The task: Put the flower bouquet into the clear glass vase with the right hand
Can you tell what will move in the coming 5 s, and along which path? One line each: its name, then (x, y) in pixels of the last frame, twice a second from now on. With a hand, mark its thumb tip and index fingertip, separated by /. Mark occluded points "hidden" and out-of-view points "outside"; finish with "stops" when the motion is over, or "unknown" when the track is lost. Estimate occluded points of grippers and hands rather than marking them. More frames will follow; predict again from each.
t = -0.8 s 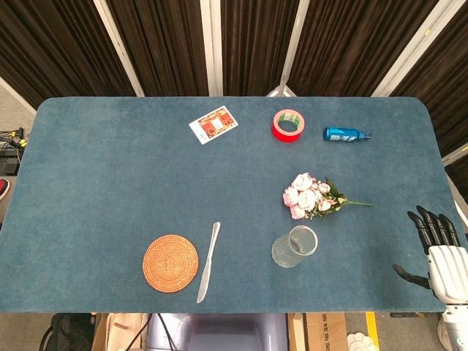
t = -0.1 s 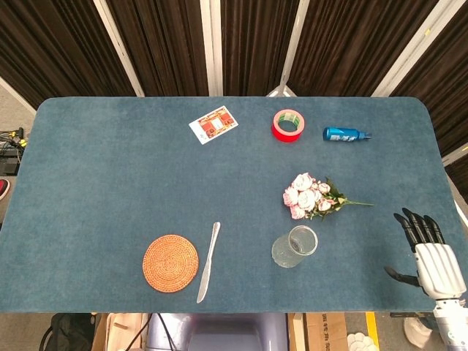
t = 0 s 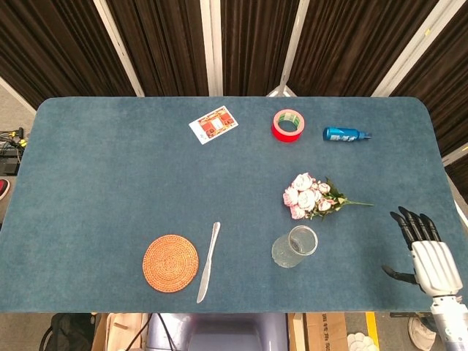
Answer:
pink and white flower bouquet: (315, 197) (315, 197) (315, 197) (315, 197) (312, 196) (313, 197) (316, 183) (345, 152) (366, 145) (366, 161) (351, 185)
right robot hand: (382, 266)/(390, 212) (356, 242)/(359, 191) (333, 227)/(331, 178) (315, 223)/(311, 178) (308, 214)/(307, 177) (310, 209)/(309, 183) (312, 196)/(313, 177) (337, 166)/(332, 152) (354, 161)/(341, 143) (351, 180)/(335, 157) (339, 205)/(328, 185)

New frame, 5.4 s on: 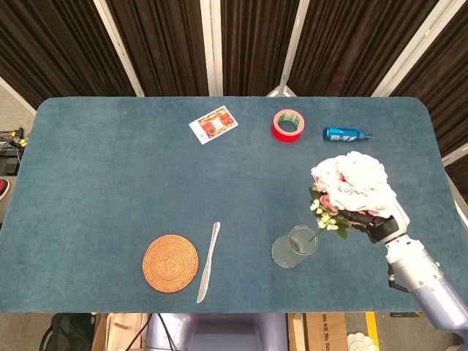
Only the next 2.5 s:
pink and white flower bouquet: (350, 193) (333, 211) (314, 223) (307, 228) (307, 225) (302, 221)
right robot hand: (340, 213)/(328, 193) (328, 231)/(317, 208) (317, 246)/(301, 207) (318, 254)/(305, 194) (360, 264)/(358, 196) (404, 273)/(409, 208)

